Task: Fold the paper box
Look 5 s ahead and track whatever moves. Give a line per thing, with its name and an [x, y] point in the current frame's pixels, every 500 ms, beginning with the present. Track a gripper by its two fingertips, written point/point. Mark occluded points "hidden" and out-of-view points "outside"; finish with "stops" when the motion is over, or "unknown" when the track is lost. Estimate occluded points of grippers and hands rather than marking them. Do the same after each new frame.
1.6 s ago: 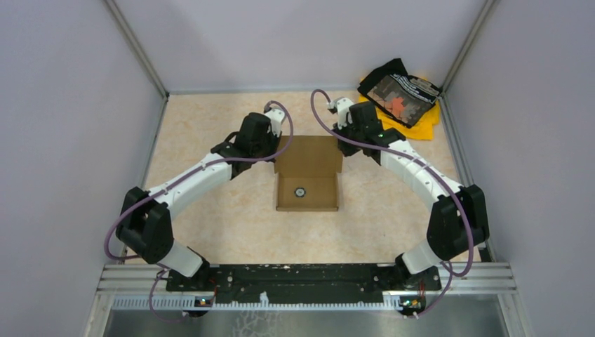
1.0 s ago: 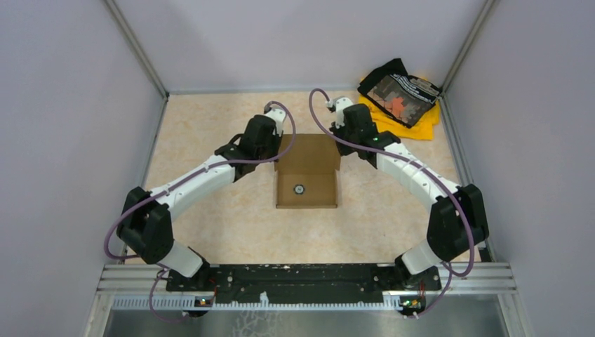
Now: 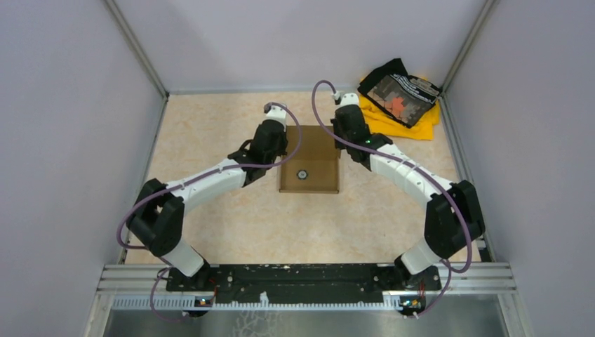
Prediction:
robot's left gripper: [281, 137]/[281, 137] [282, 136]/[282, 136] [281, 137]/[281, 137] [281, 138]/[281, 138] [282, 142]/[282, 142] [283, 152]/[283, 152] [284, 162]/[284, 162] [284, 170]/[284, 170] [282, 177]/[282, 177] [283, 182]/[283, 182] [284, 183]/[284, 183]
robot's right gripper: [339, 136]/[340, 136] [339, 133]/[339, 133] [337, 133]/[338, 133] [336, 135]/[337, 135] [336, 137]/[337, 137] [338, 145]/[338, 145] [337, 155]/[338, 155] [336, 167]/[337, 167] [334, 171]/[334, 171] [329, 177]/[338, 177] [333, 176]/[344, 176]

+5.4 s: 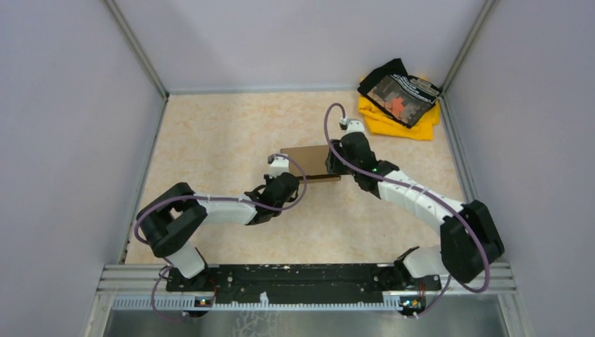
robot's left gripper: [283, 184]/[284, 184] [283, 185]/[287, 185] [277, 193]/[287, 193] [276, 169]/[276, 169] [291, 163]/[291, 163] [292, 173]/[292, 173] [289, 173]/[289, 173] [288, 173]/[289, 173] [285, 168]/[290, 168] [275, 157]/[295, 160] [257, 181]/[281, 186]
robot's right gripper: [326, 161]/[336, 161] [319, 168]/[326, 167] [320, 172]/[326, 171] [321, 171]/[327, 171] [320, 171]/[327, 171] [319, 171]/[325, 171] [322, 164]/[329, 163] [327, 167]/[334, 166] [328, 168]/[337, 167] [333, 163]/[360, 160] [329, 179]/[353, 178]

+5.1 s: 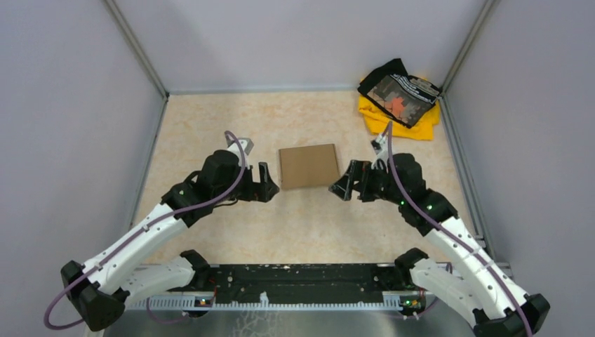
robot's left gripper: [255, 186]/[278, 189] [254, 190]/[276, 193] [255, 171]/[276, 170] [266, 181]/[285, 179] [269, 177]/[287, 175] [273, 179]/[290, 178] [275, 179]/[292, 178] [277, 178]/[294, 178] [279, 178]/[295, 177] stops
robot's right gripper: [330, 187]/[352, 186] [331, 183]/[355, 181] [345, 157]/[366, 163] [336, 166]/[353, 172] [334, 166]/[350, 171] [331, 163]/[345, 168] [324, 161]/[339, 165] stops

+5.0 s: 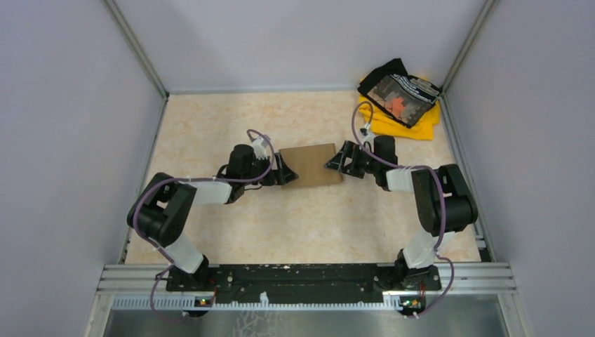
robot's left gripper: [282, 176]/[298, 176] [282, 177]/[298, 177] [281, 174]/[297, 174] [280, 171]/[296, 172] [277, 167]/[294, 168] [275, 168]/[291, 169] [274, 174]/[289, 175] [272, 180]/[288, 180] [265, 173]/[282, 175] [260, 180]/[278, 181] [248, 161]/[267, 165]
robot's right gripper: [324, 165]/[339, 170] [324, 165]/[339, 169] [324, 162]/[339, 166] [325, 162]/[340, 165] [323, 163]/[339, 165] [323, 164]/[339, 166] [323, 169]/[338, 171] [323, 170]/[339, 172] [329, 175]/[348, 177] [336, 186]/[353, 190] [346, 192]/[360, 192]

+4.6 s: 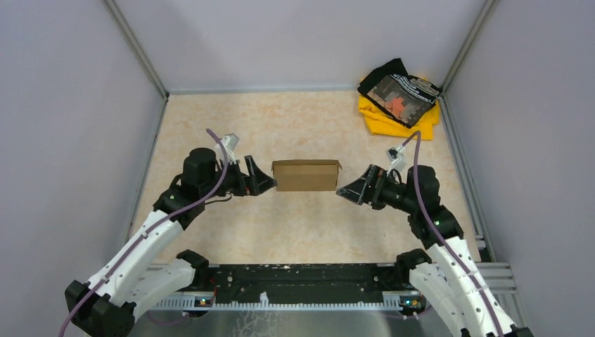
robot's left gripper: [259, 182]/[276, 182] [247, 155]/[266, 159] [257, 127]/[280, 131] [254, 122]/[277, 127] [255, 143]/[276, 146] [262, 132]/[284, 135] [254, 144]/[276, 148] [258, 148]/[273, 150] [267, 153]/[278, 155] [268, 159]/[275, 161] [267, 161]/[273, 162]
robot's right gripper: [337, 190]/[352, 194] [345, 183]/[362, 181] [350, 155]/[369, 154] [337, 158]/[352, 154] [339, 165]/[353, 161] [343, 164]/[356, 160] [341, 170]/[354, 166] [342, 168]/[350, 165] [341, 165]/[348, 162] [339, 158]/[346, 155] [339, 158]/[344, 156]

